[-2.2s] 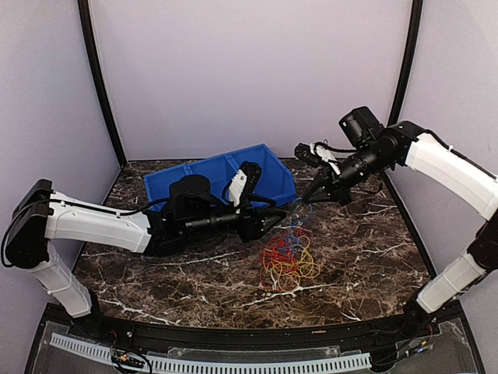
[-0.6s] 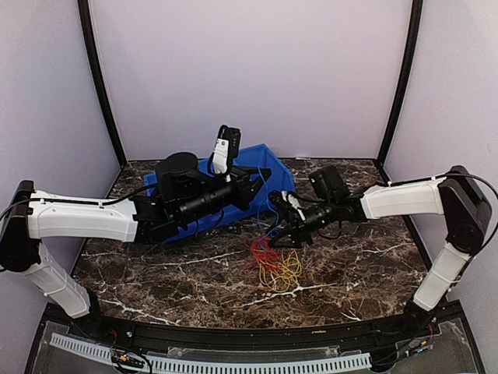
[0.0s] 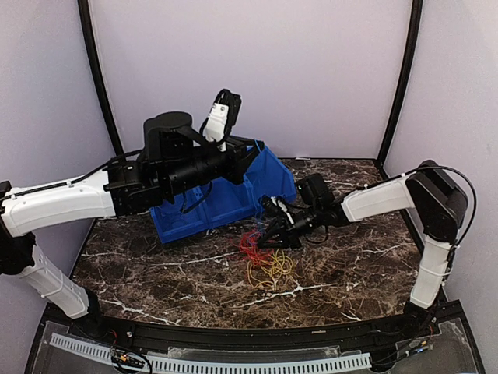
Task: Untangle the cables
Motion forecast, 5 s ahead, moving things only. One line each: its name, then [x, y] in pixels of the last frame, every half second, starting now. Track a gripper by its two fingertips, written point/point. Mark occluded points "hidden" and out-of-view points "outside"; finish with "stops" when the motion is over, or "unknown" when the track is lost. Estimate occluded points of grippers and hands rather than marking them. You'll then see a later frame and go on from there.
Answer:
blue cable: [259, 195] [195, 94] [137, 55] [151, 107] [169, 135] [168, 147] [167, 159] [145, 167] [161, 174] [171, 198] [173, 204]
robot's left gripper: [259, 142]/[260, 142] [175, 19]/[175, 19] outside [165, 63]/[166, 63] [158, 93]/[158, 93] [160, 120]/[160, 119] [156, 125]/[157, 125] [146, 104]/[147, 104] [154, 130]/[155, 130] [161, 161]/[161, 161] [166, 178]/[167, 178]
robot's right gripper: [259, 247]/[258, 245] [265, 262]/[265, 261] [268, 259]/[269, 258] [270, 257]/[271, 251] [291, 219]/[292, 201] [302, 236]/[305, 218] [302, 238]/[305, 220] [301, 242]/[304, 224] [301, 244]/[304, 226] stops

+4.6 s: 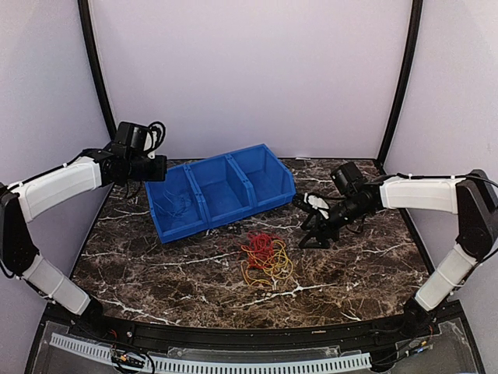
red cable: [261, 247] [261, 247] [261, 247] [261, 247] [261, 247] [261, 247] [261, 247] [261, 247] [261, 247] [258, 244] [246, 223]
robot's left gripper: [163, 169]/[164, 169] [166, 180]/[167, 180] [158, 176]/[169, 175] [171, 163]/[180, 163] [203, 211]/[212, 214] [205, 234]/[214, 234] [219, 247]/[228, 243] [232, 245]/[239, 240] [242, 236]/[242, 235] [244, 214]/[244, 213] [230, 204]/[230, 204]
robot's right gripper: [301, 246]/[303, 228] [301, 247]/[303, 230] [300, 249]/[303, 232] [300, 219]/[305, 199] [289, 203]/[295, 181] [259, 242]/[261, 223] [265, 259]/[267, 239] [270, 263]/[271, 242] [270, 263]/[271, 242] [258, 248]/[262, 219] [240, 253]/[244, 237]

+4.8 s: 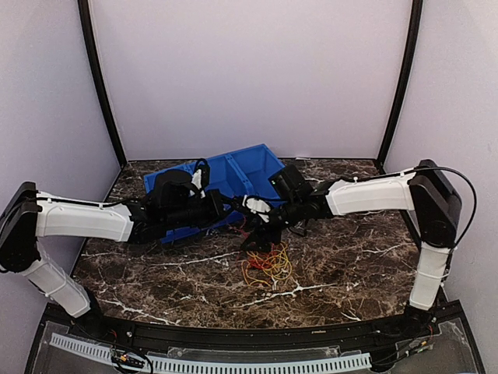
red cable: [255, 240] [225, 189] [193, 136] [163, 139] [182, 170] [197, 159] [211, 157] [218, 172] [216, 188] [216, 198] [218, 200]
robot's left gripper: [237, 204]/[237, 203] [215, 155]/[215, 155] [153, 28]/[154, 27] [176, 68]/[176, 68] [188, 98]/[188, 98] [194, 101]/[194, 101] [210, 88]/[211, 88] [211, 118]/[211, 118] [213, 147]/[213, 147] [218, 173]/[221, 173] [212, 177]/[223, 176]
robot's right gripper: [242, 248]/[247, 227] [243, 262]/[246, 252] [243, 263]/[246, 255] [250, 254]/[254, 240] [278, 238]/[282, 215] [294, 238]/[300, 217] [294, 239]/[300, 217] [294, 238]/[300, 217] [294, 240]/[300, 218] stops

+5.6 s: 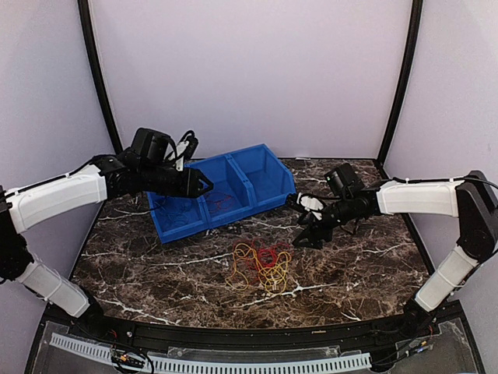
red cable: [265, 255] [265, 255] [265, 255] [265, 255] [265, 255] [265, 255] [265, 255] [265, 254] [258, 239] [243, 216] [213, 167]
red cable: [269, 256] [269, 256] [269, 256] [269, 256] [269, 256] [269, 256] [269, 256] [269, 256] [266, 250] [257, 245] [252, 240]
yellow cable: [261, 268] [261, 268] [261, 268] [261, 268] [261, 268] [261, 268] [261, 268] [261, 268] [261, 267] [259, 264] [256, 258]
robot's left gripper: [203, 187]/[213, 187] [224, 224]/[231, 224] [234, 237]/[241, 237] [240, 238]/[245, 237] [238, 240]/[245, 239] [234, 238]/[242, 238] [241, 240]/[243, 240] [244, 238]/[245, 238] [247, 196]/[247, 196] [229, 172]/[230, 172] [159, 53]/[159, 53]
robot's right gripper: [294, 244]/[299, 223] [294, 244]/[298, 224] [292, 248]/[296, 228] [292, 249]/[296, 228] [292, 249]/[296, 229] [291, 250]/[295, 229] [292, 250]/[296, 229] [288, 239]/[292, 219] [259, 232]/[264, 210] [249, 248]/[251, 240] [251, 260]/[253, 254]

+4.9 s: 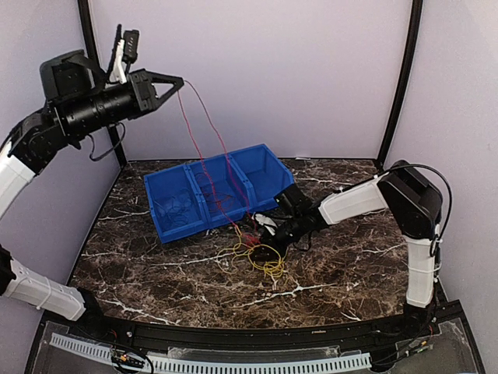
red cable: [219, 173] [184, 141] [159, 131] [131, 139] [165, 165] [176, 182] [176, 176] [177, 127] [155, 121] [108, 111] [123, 131]
red cable: [252, 241] [250, 236] [249, 236] [249, 239] [247, 240] [240, 245] [242, 246] [273, 234] [274, 232] [276, 222] [289, 227]
yellow cable: [257, 258] [253, 259] [249, 256] [242, 256] [247, 261] [251, 265] [260, 263] [283, 252] [291, 256] [292, 255] [297, 256]
robot's left gripper: [181, 82]/[181, 82] [125, 12]/[125, 11] outside outside [118, 29]/[118, 29] [145, 105]/[146, 105] [135, 104]/[136, 104] [111, 16]/[111, 15] outside outside [7, 2]/[7, 2]
robot's right gripper: [251, 259]/[254, 253] [250, 260]/[252, 255] [249, 260]/[251, 255] [249, 259]/[251, 254] [255, 248]/[257, 235] [246, 263]/[245, 242] [240, 263]/[240, 252] [285, 249]/[285, 248] [292, 244]/[292, 243] [291, 243]/[291, 242] [292, 239]/[295, 233]

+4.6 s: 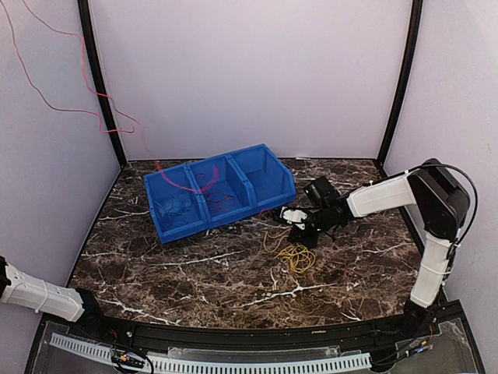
red cable: [101, 109] [127, 134] [204, 162] [208, 162] [215, 150] [186, 145] [194, 147] [205, 134] [210, 142] [210, 169] [216, 190]
red cable: [276, 221] [291, 228] [304, 232] [302, 229] stops
robot's left gripper: outside [29, 6]/[30, 5] [151, 72]/[152, 71] [202, 83]/[202, 83] [194, 32]/[194, 32] [175, 39]/[176, 39] [195, 70]/[196, 70] [189, 34]/[189, 34] [193, 46]/[194, 46] [197, 102]/[197, 102] [208, 146]/[209, 146]
robot's right gripper: [291, 241]/[291, 241] [293, 241]/[297, 231] [298, 222]/[306, 203] [307, 229]/[315, 209] [308, 231]/[316, 211] [308, 232]/[316, 212] [308, 236]/[316, 217] [308, 239]/[315, 219] [308, 239]/[315, 219] [308, 241]/[315, 222] [308, 244]/[315, 225]

